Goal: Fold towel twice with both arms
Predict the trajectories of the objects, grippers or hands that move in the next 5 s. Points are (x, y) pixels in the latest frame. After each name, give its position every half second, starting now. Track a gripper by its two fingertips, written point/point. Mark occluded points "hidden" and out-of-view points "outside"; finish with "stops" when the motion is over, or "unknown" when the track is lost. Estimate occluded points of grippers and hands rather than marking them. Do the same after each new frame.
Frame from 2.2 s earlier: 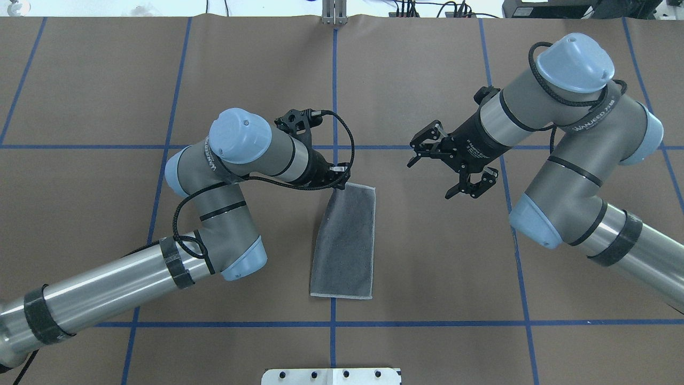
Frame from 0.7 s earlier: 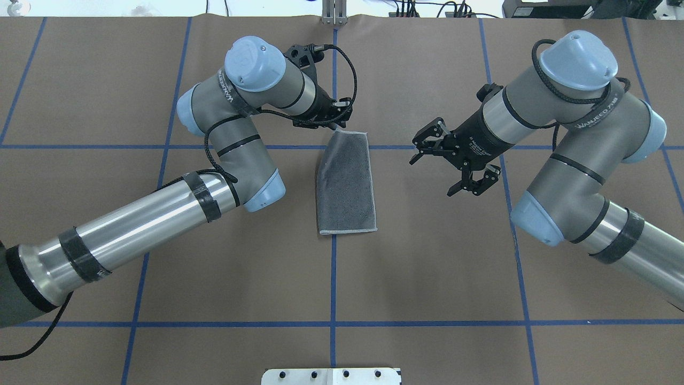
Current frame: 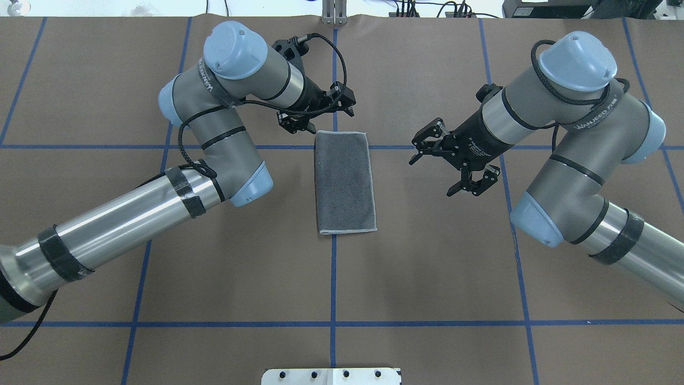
grey and pink towel: (345, 183) (345, 183) (345, 183) (345, 183) (345, 183) (345, 183) (346, 182) (347, 176) (347, 163) (343, 158) (339, 154)
robot's left gripper: (315, 130)/(349, 114) (300, 181)/(332, 158) (304, 225)/(335, 202) (312, 235)/(340, 215) (317, 234)/(343, 217) (322, 232)/(340, 220) (335, 225)/(337, 224) (348, 197)/(349, 197) (350, 161)/(351, 161) (336, 144)/(337, 144) (330, 138)/(331, 137)
robot's right gripper: (413, 164)/(447, 192) (427, 159)/(463, 183) (450, 156)/(485, 177) (453, 155)/(488, 175) (454, 154)/(490, 174) (456, 154)/(492, 175) (463, 156)/(498, 177) (465, 155)/(500, 177) (464, 154)/(499, 175) stops

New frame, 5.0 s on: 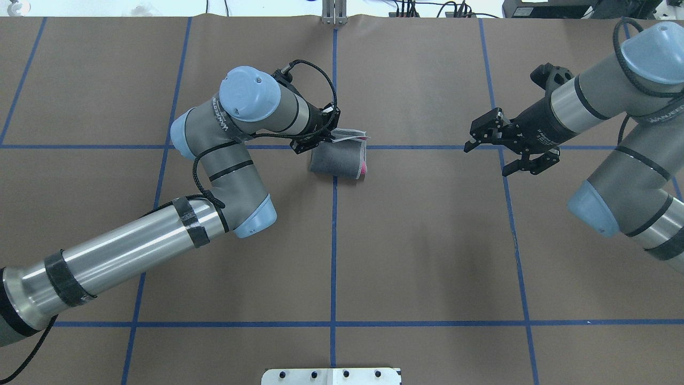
robot's left gripper: (330, 138)/(331, 137) (332, 132)/(333, 131) (330, 128)/(333, 124) (318, 122)/(339, 95) (330, 146)/(354, 118) (332, 161)/(356, 135) (327, 161)/(351, 136) (321, 149)/(344, 123) (318, 144)/(341, 118) (318, 141)/(341, 115) (301, 117)/(324, 92)

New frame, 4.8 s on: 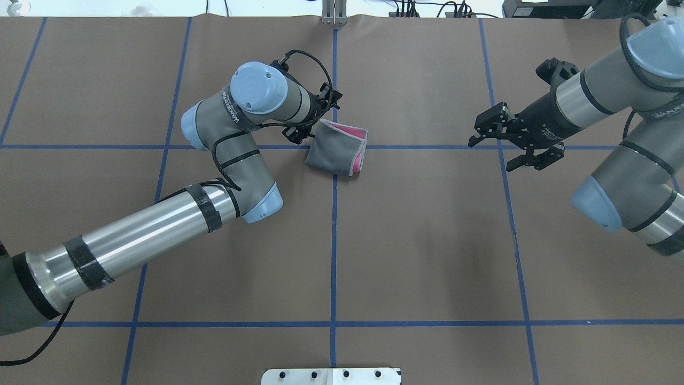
robot's left gripper: (311, 133)/(334, 107) (279, 94)/(305, 68) (186, 65)/(217, 45) (52, 51)/(91, 46) outside outside outside outside outside outside outside
robot's right gripper: (471, 145)/(506, 167) (477, 133)/(511, 156) (506, 111)/(542, 128) (526, 107)/(563, 115) (587, 98)/(629, 99) (665, 103)/outside outside outside outside outside outside

